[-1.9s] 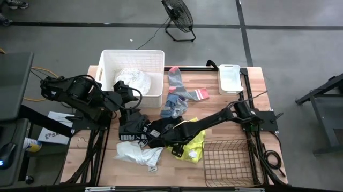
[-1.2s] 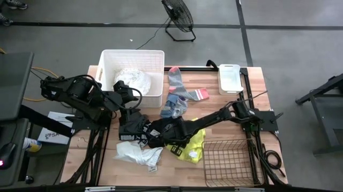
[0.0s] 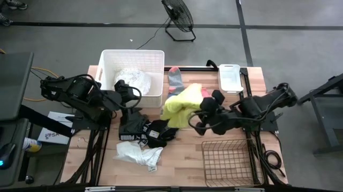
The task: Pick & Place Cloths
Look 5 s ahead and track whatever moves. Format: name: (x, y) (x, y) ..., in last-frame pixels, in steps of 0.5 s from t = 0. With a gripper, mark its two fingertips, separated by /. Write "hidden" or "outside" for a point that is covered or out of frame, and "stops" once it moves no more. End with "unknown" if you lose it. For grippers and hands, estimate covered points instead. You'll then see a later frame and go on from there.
yellow cloth: (182, 106) (192, 85) (202, 70) (193, 79) (185, 87) (184, 89) (182, 90) (183, 95) (184, 98) (181, 93) (175, 84)
robot's left gripper: (140, 99)/(142, 109) (145, 93)/(148, 102) (154, 92)/(158, 102) (159, 82)/(165, 93) (166, 74)/(174, 88) (168, 71)/(175, 86) (172, 73)/(178, 87) (173, 74)/(179, 88) (176, 77)/(181, 89) (176, 83)/(177, 86) (171, 77)/(172, 80)
robot's right gripper: (193, 107)/(193, 106) (199, 91)/(199, 90) (207, 76)/(208, 75) (204, 71)/(205, 69) (192, 78)/(192, 76) (187, 74)/(187, 72) (181, 80)/(181, 79) (179, 90)/(178, 89) (172, 93)/(171, 91) (174, 88)/(172, 84) (185, 83)/(183, 72)

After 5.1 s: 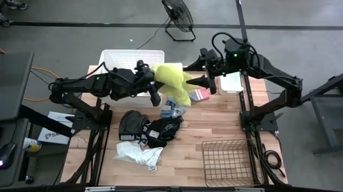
yellow cloth: (173, 83) (153, 72) (137, 67) (132, 70) (131, 75) (132, 79) (133, 82) (133, 82) (136, 81) (139, 80) (141, 79)
robot's left gripper: (167, 74)/(169, 77) (147, 63)/(150, 65) (136, 60)/(138, 62) (132, 59)/(134, 61) (134, 65)/(135, 67) (135, 74)/(136, 76) (136, 80)/(137, 82) (136, 79)/(139, 82) (133, 71)/(138, 75) (135, 63)/(139, 68) (136, 65)/(139, 69)
robot's right gripper: (187, 81)/(185, 70) (191, 73)/(192, 62) (191, 66)/(195, 56) (192, 64)/(198, 56) (193, 66)/(199, 58) (194, 68)/(200, 60) (194, 68)/(200, 60) (194, 68)/(200, 60) (193, 69)/(199, 60) (183, 71)/(191, 65) (177, 76)/(185, 70)

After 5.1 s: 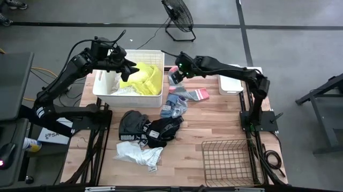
grey and pink sock: (184, 87) (184, 87) (184, 87) (184, 87) (185, 87) (185, 87) (186, 85) (186, 83) (186, 81) (199, 77) (211, 74)
robot's right gripper: (177, 76)/(185, 71) (177, 80)/(186, 79) (175, 82)/(183, 84) (174, 81)/(182, 86) (177, 85)/(184, 91) (177, 84)/(182, 89) (180, 85)/(180, 86) (179, 83)/(179, 83) (182, 74)/(183, 74) (189, 63)/(189, 63) (207, 62)/(208, 62)

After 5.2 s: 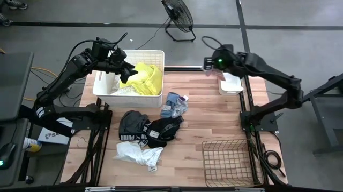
grey and pink sock: (215, 72) (229, 69) (229, 69) (229, 69) (228, 72) (227, 74) (228, 78) stops
robot's right gripper: (215, 59)/(215, 59) (230, 56)/(230, 56) (233, 60)/(233, 60) (232, 57)/(232, 58) (232, 66)/(232, 66) (234, 68)/(234, 68) (235, 78)/(235, 78) (237, 82)/(237, 82) (239, 79)/(239, 79) (237, 78)/(237, 78) (234, 78)/(235, 79)

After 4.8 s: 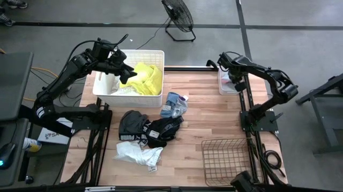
robot's right gripper: (236, 79)/(236, 79) (231, 78)/(234, 82) (232, 73)/(237, 77) (226, 75)/(232, 77) (203, 84)/(208, 84) (183, 94)/(188, 94) (173, 95)/(177, 94) (174, 96)/(179, 95) (177, 105)/(181, 103) (177, 111)/(181, 108) (177, 112)/(182, 109)

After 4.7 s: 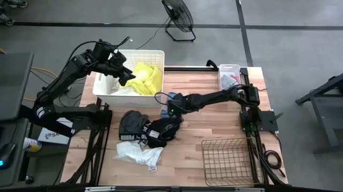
grey ankle sock: hidden hidden hidden hidden (182, 103) (199, 93) (219, 87) (228, 83) stops
robot's right gripper: (177, 109)/(182, 107) (177, 112)/(182, 109) (179, 112)/(180, 111) (179, 109)/(179, 109) (185, 100)/(185, 100) (205, 88)/(205, 88) (225, 77)/(225, 77) (232, 70)/(232, 69) (234, 66)/(235, 66) (232, 68)/(232, 68) (231, 74)/(231, 74)

